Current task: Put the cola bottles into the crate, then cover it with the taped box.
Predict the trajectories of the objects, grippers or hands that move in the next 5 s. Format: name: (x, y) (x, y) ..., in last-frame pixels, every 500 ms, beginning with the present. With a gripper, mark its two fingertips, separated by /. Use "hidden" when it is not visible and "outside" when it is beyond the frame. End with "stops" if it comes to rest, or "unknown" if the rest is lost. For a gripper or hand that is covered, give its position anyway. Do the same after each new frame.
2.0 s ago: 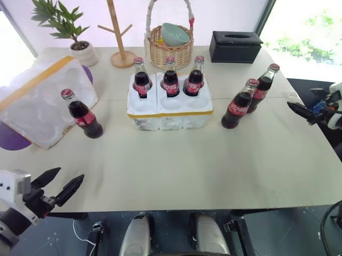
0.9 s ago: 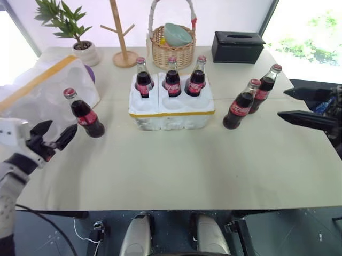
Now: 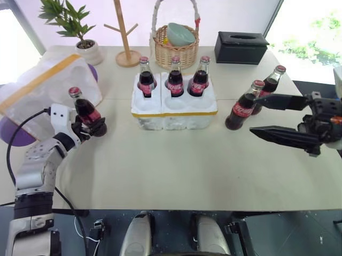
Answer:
glass cola bottle: (89, 114) (101, 102) (130, 88) (148, 86) (149, 94) (148, 96) (143, 95) stops
glass cola bottle: (241, 107) (241, 107) (241, 107) (241, 107) (241, 107) (241, 107) (241, 107) (242, 105) (212, 61) (178, 86) (173, 90)
left gripper: (84, 114)/(105, 118) (101, 103)/(117, 110) (133, 92)/(144, 101) (149, 88)/(157, 99) (130, 74)/(139, 92) (146, 99)/(155, 121) (156, 109)/(167, 130) (158, 106)/(169, 128) (140, 101)/(154, 121) (134, 99)/(151, 119) (141, 98)/(157, 119)
right gripper: (253, 101)/(249, 129) (252, 105)/(248, 133) (252, 110)/(247, 137) (253, 110)/(244, 137) (263, 114)/(250, 134) (263, 113)/(243, 123) (253, 106)/(232, 111) (247, 100)/(228, 104) (210, 57)/(194, 63) (176, 85)/(163, 91) (200, 90)/(186, 96)

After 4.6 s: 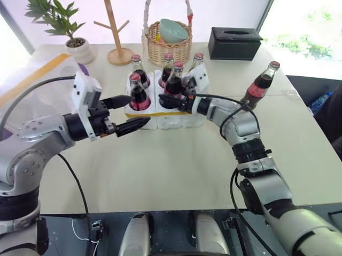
glass cola bottle: (262, 90) (262, 90) (262, 90) (262, 90) (256, 87) (231, 73) (211, 74) (201, 89) (199, 93) stops
left gripper: (134, 98)/(151, 118) (144, 98)/(159, 119) (153, 98)/(168, 120) (159, 98)/(173, 121) (158, 98)/(172, 120) (149, 97)/(164, 119) (144, 97)/(159, 118) (137, 97)/(153, 118) (112, 101)/(127, 125) outside outside
right gripper: (170, 89)/(159, 96) (211, 91)/(195, 96) (251, 93)/(232, 96) (271, 90)/(251, 94) (261, 84)/(244, 91) (232, 74)/(216, 82) (211, 77)/(196, 86) (204, 88)/(190, 102) (223, 78)/(214, 96) (244, 60)/(242, 85) (240, 45)/(238, 74)

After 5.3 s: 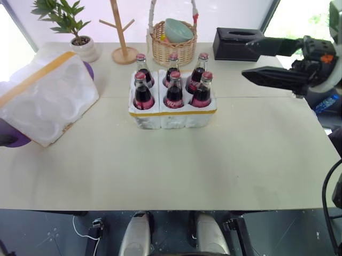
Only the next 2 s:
white foam box with yellow tape: (43, 100) (46, 93) (36, 22) (124, 48) (174, 66)
left gripper: (8, 129)/(18, 139) (19, 127)/(23, 131) (11, 64)/(16, 67) (77, 59)/(81, 64) (116, 57)/(120, 63)
right gripper: (245, 45)/(241, 73) (250, 58)/(244, 85) (249, 68)/(241, 95) (254, 74)/(245, 98) (258, 78)/(247, 100)

